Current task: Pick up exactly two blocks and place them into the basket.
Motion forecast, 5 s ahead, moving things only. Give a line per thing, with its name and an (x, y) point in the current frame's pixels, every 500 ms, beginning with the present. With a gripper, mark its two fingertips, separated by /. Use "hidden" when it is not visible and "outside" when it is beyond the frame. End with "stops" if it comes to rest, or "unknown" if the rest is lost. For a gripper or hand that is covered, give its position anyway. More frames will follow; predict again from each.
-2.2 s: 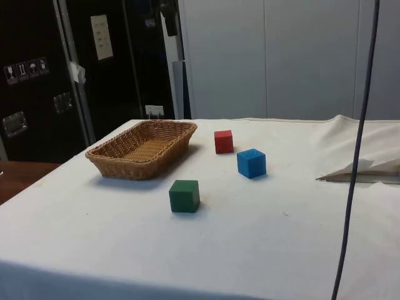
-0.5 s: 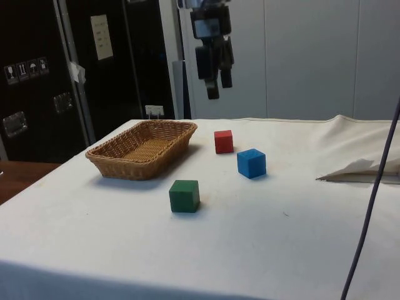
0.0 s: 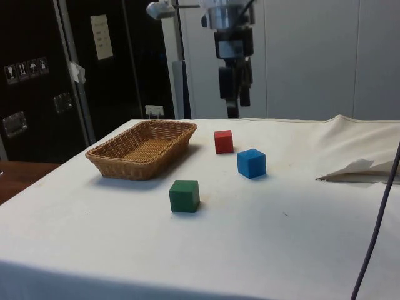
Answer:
blue cube: (251, 163) (251, 163) (251, 163) (251, 163) (251, 163) (251, 163) (251, 163) (253, 163) (248, 155) (238, 141) (229, 128)
robot gripper: (233, 116)/(245, 105) (252, 130)/(262, 119) (256, 144)/(267, 134) (249, 151)/(262, 140) (247, 155)/(262, 144) (241, 164)/(255, 150) (242, 167)/(254, 153) (242, 167)/(253, 155) (237, 159)/(246, 148) (227, 145)/(236, 135) (218, 131)/(227, 122)

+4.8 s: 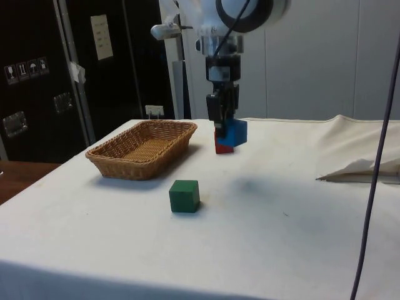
blue cube: (232, 133) (224, 120) (211, 111) (195, 107) (179, 108) (168, 115) (166, 124) (166, 132) (166, 139) stops
robot gripper: (221, 136)/(230, 127) (213, 123)/(222, 115) (200, 114)/(208, 107) (184, 111)/(192, 104) (169, 112)/(176, 105) (157, 119)/(165, 112) (157, 129)/(164, 121) (157, 132)/(164, 124) (153, 126)/(161, 116) (147, 115)/(157, 105) (143, 108)/(153, 99)

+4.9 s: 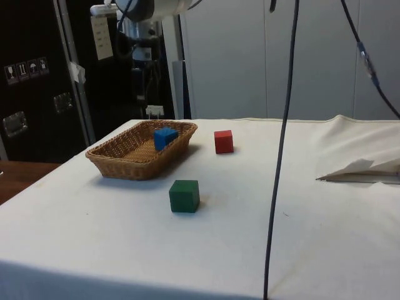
robot gripper: (143, 108)/(153, 99) (141, 106)/(154, 97) (148, 105)/(162, 97) (151, 107)/(168, 98) (156, 112)/(175, 102) (162, 117)/(181, 107) (161, 133)/(180, 122) (159, 149)/(178, 134) (160, 166)/(177, 149) (164, 188)/(179, 168) (169, 203)/(182, 183)

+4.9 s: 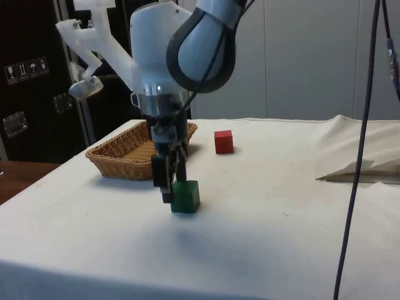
green cube: (184, 196) (186, 197) (186, 196) (187, 195) (187, 195) (188, 194) (188, 194) (187, 194) (187, 194) (186, 194) (184, 187)
robot gripper: (168, 202)/(182, 181) (173, 209)/(184, 189) (171, 197)/(182, 176) (169, 188)/(176, 168) (168, 179)/(170, 160) (172, 183)/(171, 164) (179, 190)/(173, 171) (188, 195)/(177, 177) (190, 197)/(179, 180) (191, 199)/(181, 183) (189, 192)/(180, 177)

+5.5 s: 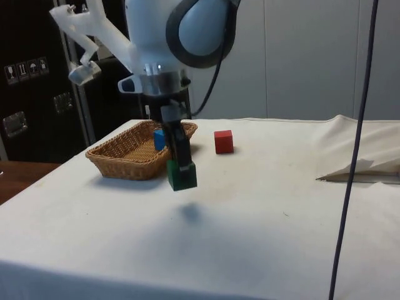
green cube: (181, 174) (159, 155) (137, 137) (122, 130) (120, 127) (126, 127) (134, 128) (141, 131) (148, 142) (148, 150) (148, 152)
robot gripper: (186, 179)/(177, 164) (162, 158)/(156, 146) (139, 140)/(136, 130) (122, 132)/(122, 124) (120, 129)/(122, 121) (126, 129)/(127, 121) (133, 130)/(134, 122) (140, 134)/(142, 126) (145, 146)/(148, 137) (143, 150)/(150, 137) (141, 149)/(151, 135)

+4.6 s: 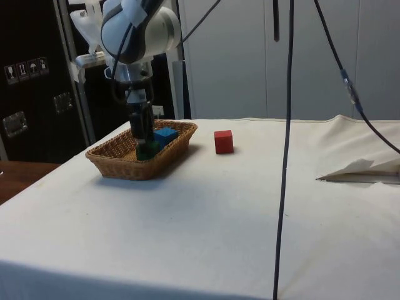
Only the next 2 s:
robot gripper: (143, 151)/(150, 137) (141, 148)/(151, 135) (139, 125)/(149, 114) (138, 117)/(150, 107) (136, 109)/(151, 101)

